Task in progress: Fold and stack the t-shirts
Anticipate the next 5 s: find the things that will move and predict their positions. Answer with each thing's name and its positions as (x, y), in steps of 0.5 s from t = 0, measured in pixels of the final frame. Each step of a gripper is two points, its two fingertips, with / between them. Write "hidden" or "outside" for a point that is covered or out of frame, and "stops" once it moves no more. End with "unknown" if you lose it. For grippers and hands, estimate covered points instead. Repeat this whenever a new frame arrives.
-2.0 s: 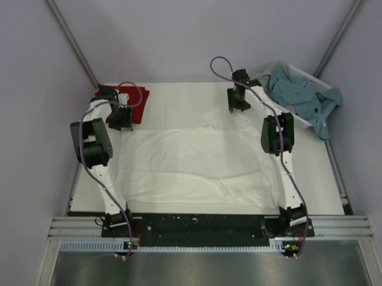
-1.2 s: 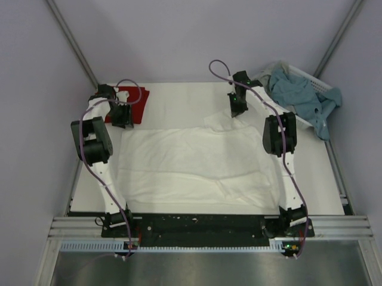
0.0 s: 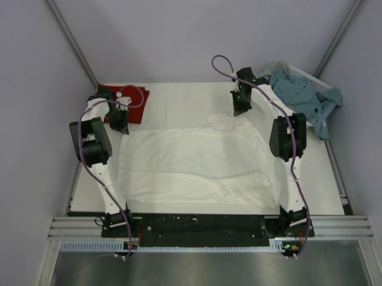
white floral t-shirt: (201, 166) (198, 169) (198, 177) stops
robot's left gripper: (128, 134)/(128, 134) (127, 133)/(127, 133) (122, 152)/(122, 152) (120, 156)/(120, 156) (114, 159)/(122, 165) (134, 158)/(135, 159) (127, 170)/(128, 171) (135, 153)/(141, 160) (212, 150)/(216, 156) (223, 165)/(226, 168) (220, 161)/(223, 163)
robot's right gripper: (234, 116)/(235, 116) (246, 131)/(246, 131) (255, 159)/(256, 159) (255, 166)/(256, 166) (252, 172)/(263, 173) (219, 152)/(219, 152) (209, 170)/(209, 170) (229, 165)/(233, 165) (256, 163)/(264, 167) (256, 166)/(258, 167) (256, 166)/(257, 167)

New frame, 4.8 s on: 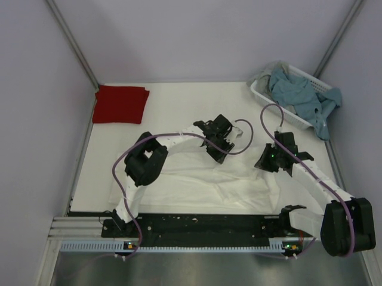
white floral t-shirt: (198, 180) (198, 180) (198, 180) (198, 180) (198, 180) (198, 180) (198, 181) (198, 181) (198, 180) (190, 168) (186, 162)
robot's left gripper: (219, 160)/(222, 163) (222, 164)/(223, 165) (222, 165)/(222, 165) (214, 166)/(214, 166) (213, 167)/(215, 169) (221, 158)/(222, 160) (218, 172)/(219, 174) (211, 154)/(215, 165) (140, 139)/(145, 141) (119, 156)/(125, 158) (121, 160)/(125, 162)
robot's right gripper: (256, 165)/(258, 166) (257, 167)/(257, 167) (259, 169)/(260, 169) (257, 163)/(257, 163) (259, 167)/(265, 169) (252, 160)/(253, 160) (256, 177)/(257, 178) (266, 159)/(273, 162) (262, 155)/(262, 155) (232, 112)/(236, 112) (249, 123)/(263, 123)

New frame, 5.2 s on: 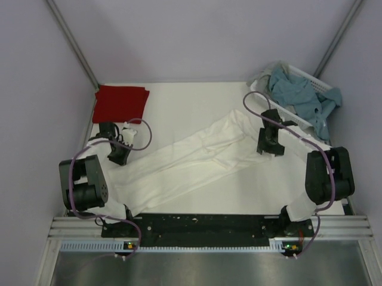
white floral t-shirt: (186, 162) (188, 155) (199, 148) (201, 150) (201, 150) (201, 150) (202, 147) (207, 135) (207, 131) (208, 129) (209, 129)
robot's left gripper: (122, 162)/(125, 164) (127, 162)/(133, 165) (157, 175)/(158, 179) (143, 168)/(145, 175) (150, 195)/(146, 207) (149, 199)/(144, 210) (148, 199)/(148, 199) (159, 167)/(159, 167) (176, 132)/(176, 132) (184, 125)/(184, 125) (184, 120)/(185, 123)
robot's right gripper: (262, 153)/(274, 154) (254, 124)/(255, 124) (242, 96)/(251, 95) (237, 99)/(250, 93) (198, 205)/(194, 189) (196, 223)/(191, 212) (193, 218)/(192, 218) (202, 180)/(202, 179) (219, 148)/(219, 147) (226, 138)/(226, 138) (233, 136)/(234, 135)

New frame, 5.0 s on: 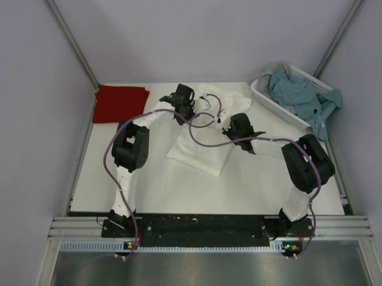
white floral t-shirt: (209, 129) (209, 129) (209, 129) (209, 129) (209, 132) (209, 144) (206, 146) (206, 143) (208, 137) (210, 136) (211, 136)
robot's left gripper: (183, 117)/(185, 122) (180, 121)/(181, 128) (176, 152)/(174, 160) (173, 155)/(170, 163) (170, 164)/(170, 164) (165, 174)/(165, 174) (171, 150)/(171, 150) (183, 113)/(183, 113) (190, 106)/(190, 106) (190, 104)/(192, 107) (179, 109)/(184, 115)
robot's right gripper: (234, 134)/(236, 133) (227, 142)/(231, 135) (219, 181)/(219, 171) (215, 176)/(215, 171) (218, 175)/(218, 174) (222, 184)/(222, 183) (231, 158)/(231, 158) (239, 127)/(239, 127) (242, 121)/(242, 120) (243, 118)/(245, 117) (241, 120)/(251, 117)

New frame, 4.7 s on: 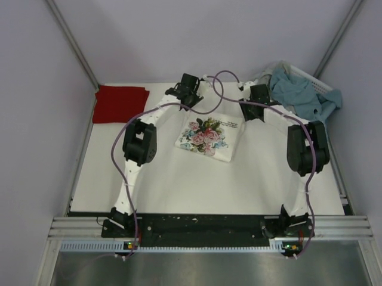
white floral t-shirt: (211, 136) (211, 136) (211, 136) (214, 136) (215, 136) (213, 136) (191, 129) (169, 120) (154, 112) (136, 102) (124, 99)
robot's left gripper: (183, 99)/(187, 105) (178, 125)/(184, 129) (176, 146)/(181, 149) (173, 128)/(187, 135) (183, 126)/(197, 127) (198, 130)/(198, 130) (178, 123)/(178, 123) (151, 106)/(151, 106) (138, 92)/(138, 92) (123, 82)/(123, 82) (109, 76)/(109, 76)
robot's right gripper: (245, 116)/(251, 114) (228, 140)/(235, 138) (229, 159)/(231, 159) (242, 144)/(250, 146) (240, 138)/(249, 140) (240, 139)/(249, 141) (247, 136)/(257, 137) (250, 137)/(263, 138) (249, 140)/(268, 140) (251, 142)/(270, 142) (253, 144)/(272, 143)

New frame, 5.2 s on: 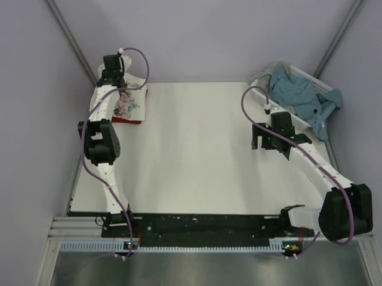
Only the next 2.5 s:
robot's left gripper: (104, 82)/(104, 82) (92, 82)/(105, 90) (115, 91)/(126, 98) (153, 134)/(162, 143) (138, 147)/(154, 154) (133, 144)/(151, 147)
robot's right gripper: (253, 143)/(272, 143) (254, 144)/(273, 143) (254, 144)/(273, 143) (255, 148)/(275, 147) (257, 152)/(277, 152) (263, 147)/(283, 148)

